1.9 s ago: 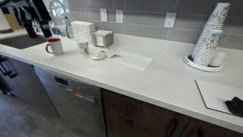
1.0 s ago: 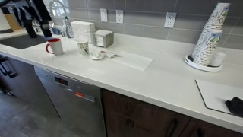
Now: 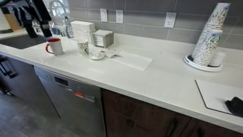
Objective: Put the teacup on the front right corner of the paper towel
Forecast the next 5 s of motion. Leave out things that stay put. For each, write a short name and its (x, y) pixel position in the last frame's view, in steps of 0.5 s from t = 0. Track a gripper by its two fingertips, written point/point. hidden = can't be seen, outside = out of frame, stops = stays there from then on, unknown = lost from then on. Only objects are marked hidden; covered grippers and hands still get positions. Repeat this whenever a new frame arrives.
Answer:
gripper: (50, 37)/(36, 38) (50, 37)/(36, 38) (70, 34)/(52, 36) (83, 43)/(66, 44) (91, 48)/(75, 48) (94, 48)/(78, 48) (94, 49)/(80, 50) (100, 52)/(87, 54) (102, 54)/(92, 56) (100, 55)/(94, 56) (99, 56)/(96, 56)

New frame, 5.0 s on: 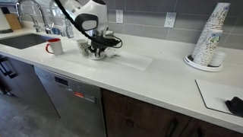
small white teacup: (96, 54) (99, 51) (108, 45) (128, 44) (133, 47) (138, 49) (142, 55) (145, 57) stops
gripper: (99, 56)/(96, 56) (99, 56)/(97, 56) (106, 44)/(105, 44) (126, 46)/(125, 46) (137, 50)/(135, 50) (137, 51)/(136, 51) (141, 59)/(140, 59) (145, 60)/(144, 60) (147, 61)/(144, 60) (147, 61)/(137, 59) (142, 56)/(131, 52)

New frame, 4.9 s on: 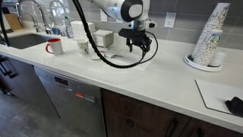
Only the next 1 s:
gripper: (143, 56)/(132, 52) (131, 52)/(120, 49) (112, 45)/(99, 44)

